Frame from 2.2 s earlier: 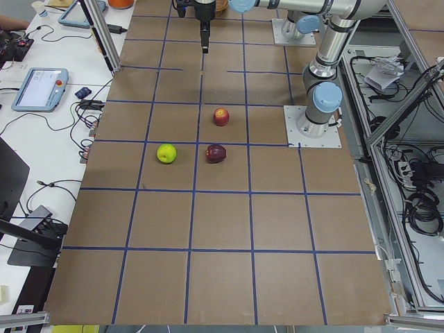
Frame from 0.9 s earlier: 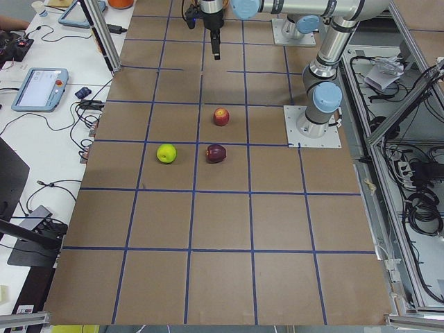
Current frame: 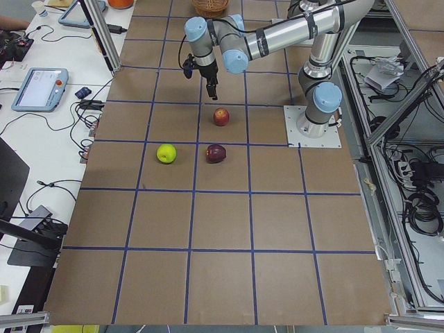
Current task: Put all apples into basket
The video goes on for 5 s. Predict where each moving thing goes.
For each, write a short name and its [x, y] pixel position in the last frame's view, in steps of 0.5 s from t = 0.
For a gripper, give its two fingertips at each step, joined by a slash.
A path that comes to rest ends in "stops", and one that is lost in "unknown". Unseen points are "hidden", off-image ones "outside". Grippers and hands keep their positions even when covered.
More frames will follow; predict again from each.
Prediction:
red-yellow apple: [221, 117] [221, 117] [221, 117] [221, 117] [218, 107] [213, 88] [207, 69] [202, 63] [200, 66] stops
robot's left gripper: [216, 101]/[216, 86] [217, 111]/[217, 97] [220, 117]/[220, 103] [223, 121]/[223, 107] [222, 122]/[220, 110] [211, 93]/[208, 82] [206, 67]/[202, 57] [206, 67]/[202, 56] [197, 80]/[194, 68] [196, 112]/[194, 100] [207, 148]/[207, 131]
robot's right gripper: outside outside outside outside outside outside outside outside outside [207, 1]/outside [196, 37]/[198, 27]

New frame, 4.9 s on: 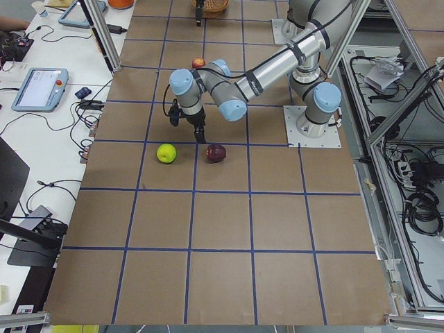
red-yellow apple: [199, 66] [199, 66] [199, 66] [199, 65] [196, 46] [193, 27] [197, 5] hidden hidden [204, 1] [208, 2]
dark red apple: [216, 153] [216, 153] [217, 153] [217, 152] [213, 140] [209, 127] [199, 91] [194, 65] stops
robot's left gripper: [203, 141]/[203, 125] [212, 154]/[211, 137] [215, 158]/[214, 142] [216, 162]/[215, 145] [216, 158]/[216, 144] [209, 140]/[209, 126] [196, 95]/[194, 84] [194, 71]/[191, 60] [196, 70]/[194, 60] [189, 74]/[186, 61] [178, 94]/[178, 78]
robot's right gripper: [199, 25]/[201, 15] [192, 57]/[195, 47] [194, 68]/[197, 57] [195, 71]/[198, 60] [196, 70]/[197, 61] [190, 38]/[192, 30] [194, 4]/outside outside outside outside outside

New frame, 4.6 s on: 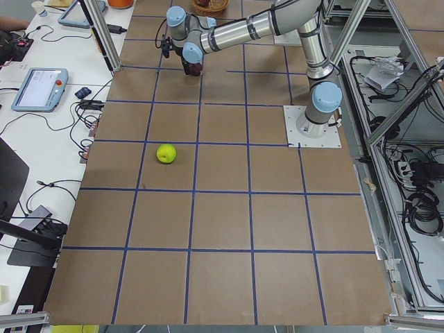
red-yellow apple: [204, 1] [209, 2] [214, 3] stops
dark red apple: [194, 67] [194, 67] [194, 67] [194, 67] [194, 67] [193, 61] [192, 48] [190, 34] [189, 27] hidden hidden
green apple: [166, 153] [166, 153] [166, 153] [166, 153] [166, 153] [167, 144] [169, 122] [170, 100] [176, 81] [188, 68] [193, 63]
robot's left gripper: [187, 75]/[184, 62] [176, 102]/[177, 86] [162, 143]/[168, 127] [162, 155]/[169, 139] [164, 158]/[170, 142] [166, 158]/[171, 145] [162, 144]/[166, 132] [169, 107]/[171, 95] [177, 80]/[177, 70] [193, 65]/[192, 56] [195, 69]/[194, 59]
robot's right gripper: outside outside [192, 22]/[196, 14] [180, 48]/[187, 40] [183, 63]/[189, 54] [189, 71]/[194, 61] [192, 73]/[197, 63] [190, 58]/[194, 50] [193, 21]/[193, 14] outside outside

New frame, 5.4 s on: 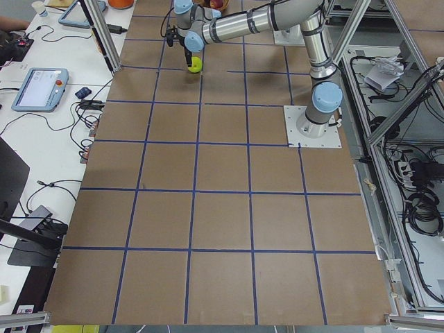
green apple: [194, 65] [194, 65] [194, 65] [194, 65] [194, 65] [194, 64] [193, 57] [191, 51] [192, 32] [194, 10] hidden
robot's left gripper: [190, 67]/[189, 55] [189, 66]/[190, 52] [208, 48]/[209, 35] [206, 48]/[207, 35] [200, 50]/[201, 36] [201, 49]/[202, 35] [202, 49]/[203, 35] [201, 48]/[202, 35] [201, 48]/[202, 34] [203, 50]/[204, 36] [207, 52]/[207, 39]
robot's right gripper: outside outside [196, 18]/[198, 9] [188, 43]/[192, 34] [192, 60]/[195, 51] [192, 66]/[195, 57] [193, 69]/[195, 60] [192, 66]/[194, 59] [189, 39]/[192, 32] [196, 5]/outside outside

